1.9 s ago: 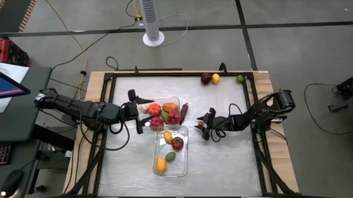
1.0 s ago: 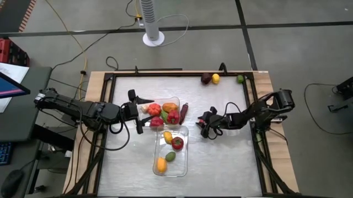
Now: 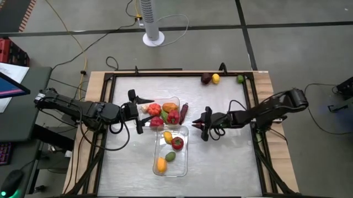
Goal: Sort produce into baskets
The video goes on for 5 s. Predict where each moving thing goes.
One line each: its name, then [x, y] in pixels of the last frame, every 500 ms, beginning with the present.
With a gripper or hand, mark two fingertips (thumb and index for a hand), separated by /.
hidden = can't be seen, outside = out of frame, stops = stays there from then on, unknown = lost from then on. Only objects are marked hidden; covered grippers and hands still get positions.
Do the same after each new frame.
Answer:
small strawberry: [198, 124] [185, 135] hidden [179, 135] stops
dark red chili pepper: [184, 113] [184, 113] [184, 113] [184, 113] [184, 113] [184, 113] [183, 113] [187, 109] [190, 103] [165, 108] [158, 111]
robot's right gripper: [192, 125]/[193, 123] [181, 137]/[180, 134] [170, 142]/[169, 133] [182, 120]/[184, 108] [191, 111]/[191, 101] [186, 116]/[183, 106] [186, 113]/[184, 105] [198, 107]/[197, 102] [191, 97]/[191, 91] [167, 108]/[167, 100] [192, 90]/[195, 81]

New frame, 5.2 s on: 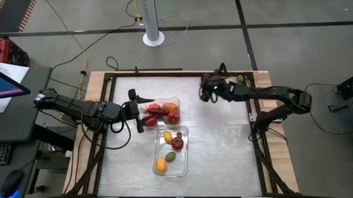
yellow lemon: hidden [216, 79] [214, 79] [213, 80] [211, 84] [203, 104] [185, 133] [181, 142] [180, 153] [177, 168] [177, 168]
robot's right gripper: [200, 85]/[204, 77] [211, 78]/[221, 70] [210, 77]/[219, 71] [210, 84]/[218, 78] [210, 87]/[215, 83] [195, 106]/[198, 100] [180, 140]/[178, 131] [179, 143]/[177, 132] [190, 107]/[193, 97] [200, 86]/[207, 76] [198, 78]/[206, 70]

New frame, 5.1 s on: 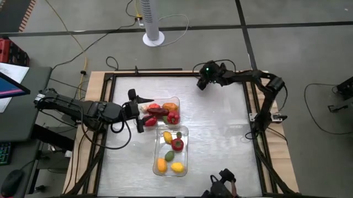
dark purple onion: hidden hidden hidden [172, 105] [167, 104] [161, 104] stops
robot's right gripper: [198, 80]/[206, 72] [197, 84]/[204, 76] [181, 98]/[185, 87] [167, 113]/[168, 100] [168, 112]/[169, 97] [199, 93]/[205, 82] [226, 79]/[237, 74] [231, 79]/[241, 73] [236, 82]/[244, 75] [236, 82]/[242, 77] [237, 84]/[240, 80]

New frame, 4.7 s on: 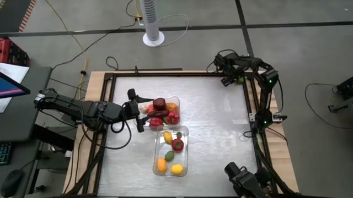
green lime: [239, 80] [236, 81] hidden hidden [180, 140] [180, 139] [181, 137] stops
robot's left gripper: [154, 100]/[157, 112] [154, 100]/[157, 112] [151, 98]/[155, 110] [151, 99]/[155, 111] [151, 99]/[155, 111] [155, 102]/[157, 114] [142, 104]/[145, 115] [134, 105]/[136, 116] [136, 114]/[136, 124] [135, 131]/[130, 141] [140, 125]/[137, 136]
robot's right gripper: [236, 82]/[242, 77] [233, 83]/[237, 79] [200, 102]/[203, 96] [184, 144]/[182, 136] [180, 144]/[177, 132] [193, 123]/[195, 110] [210, 111]/[214, 100] [218, 108]/[222, 97] [222, 114]/[223, 103] [222, 125]/[220, 114] [221, 123]/[220, 112]

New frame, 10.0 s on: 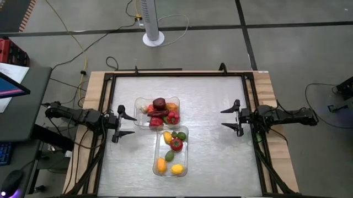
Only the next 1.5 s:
human hand: outside [0, 190]/[6, 183] [1, 180]/[13, 171] [1, 180]/[12, 172]

